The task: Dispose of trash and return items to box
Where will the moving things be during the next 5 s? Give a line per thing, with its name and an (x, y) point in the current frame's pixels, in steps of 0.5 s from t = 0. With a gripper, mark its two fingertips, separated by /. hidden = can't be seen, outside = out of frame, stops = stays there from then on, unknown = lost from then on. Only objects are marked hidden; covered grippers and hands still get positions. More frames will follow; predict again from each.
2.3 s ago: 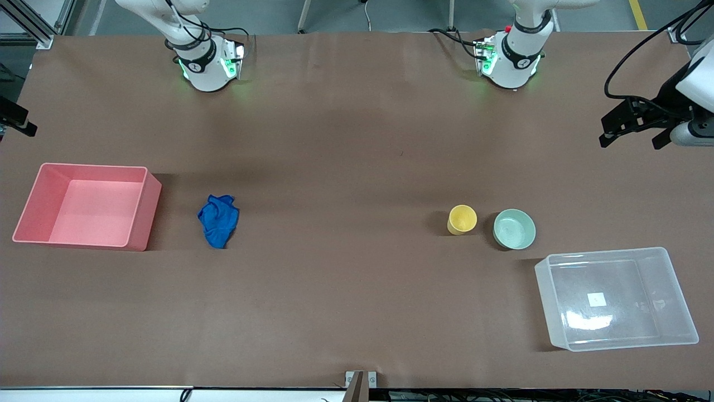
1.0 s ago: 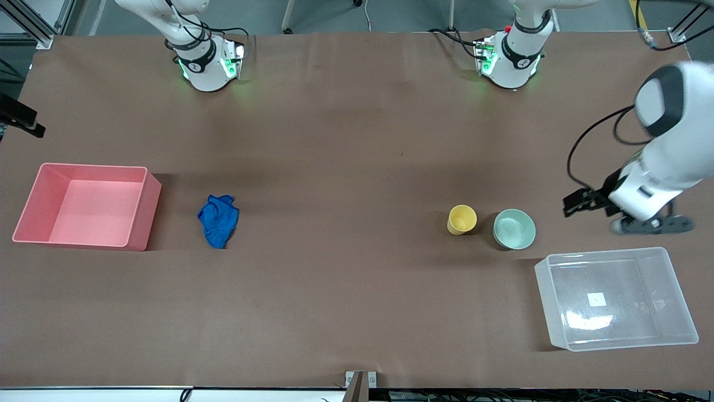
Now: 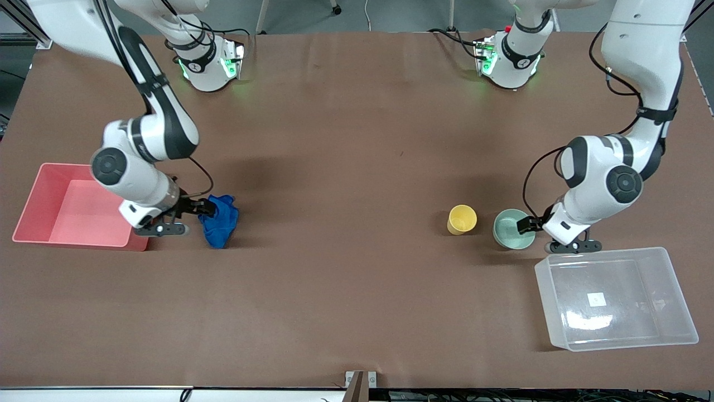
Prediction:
crumpled blue cloth: (219, 220) (209, 220) (199, 219) (168, 214) (80, 196) (94, 201) (109, 204) stops
mint green bowl: (514, 229) (514, 231) (514, 234) (518, 236) (565, 251) (595, 272) (599, 292) (598, 298) stops
robot's left gripper: (521, 231)/(550, 231) (517, 233)/(539, 232) (526, 235)/(528, 235) (534, 239)/(535, 239) (586, 255)/(588, 256) (614, 277)/(615, 277) (619, 297)/(621, 297) (617, 301)/(620, 301) (631, 305)/(662, 308) (593, 255)/(633, 261) (520, 204)/(555, 209)
robot's right gripper: (182, 215)/(212, 214) (201, 221)/(222, 220) (210, 224)/(213, 224) (157, 208)/(160, 208) (57, 188)/(60, 188) (86, 199)/(89, 199) (88, 209)/(106, 206) (34, 198)/(69, 199) outside/(40, 147) outside/(24, 132) outside/(23, 135)

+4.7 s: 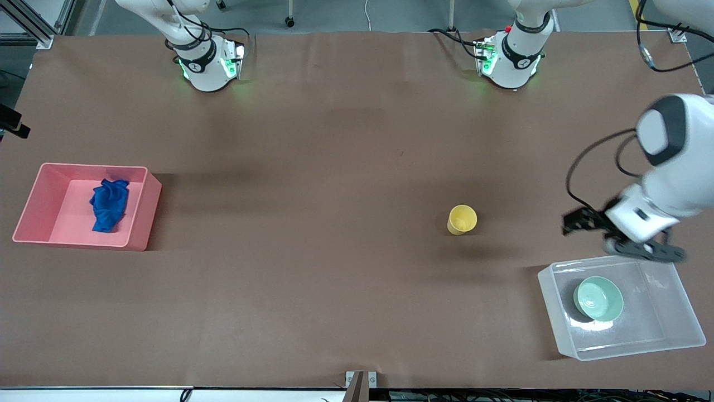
yellow cup: (462, 220) (462, 220) (462, 220) (462, 220) (466, 223) (495, 238) (561, 266) (606, 286) (614, 293) (607, 294) (602, 295)
robot's left gripper: (566, 233)/(604, 240) (506, 203)/(539, 208) (473, 212)/(503, 216) (461, 218)/(483, 221) (473, 223)/(474, 223) (499, 236)/(500, 236) (581, 270)/(582, 270) (621, 290)/(622, 291) (628, 297)/(629, 297) (610, 296)/(621, 297) (612, 302)/(649, 305)

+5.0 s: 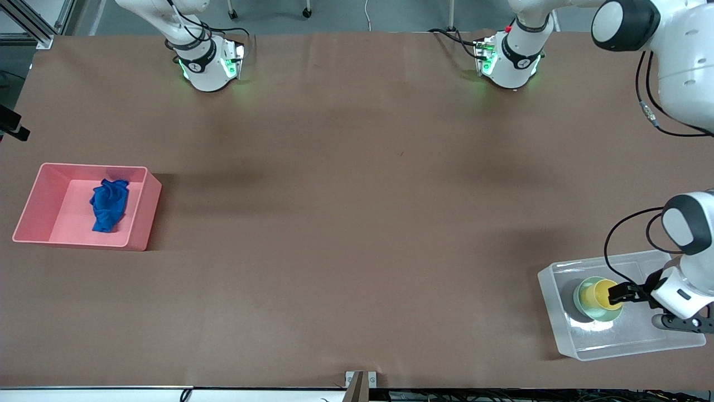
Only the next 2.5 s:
robot's left gripper: (612, 302)/(648, 305) (619, 283)/(661, 289) (597, 227)/(641, 232) (587, 193)/(631, 199) (606, 188)/(653, 194) (608, 163)/(658, 168)

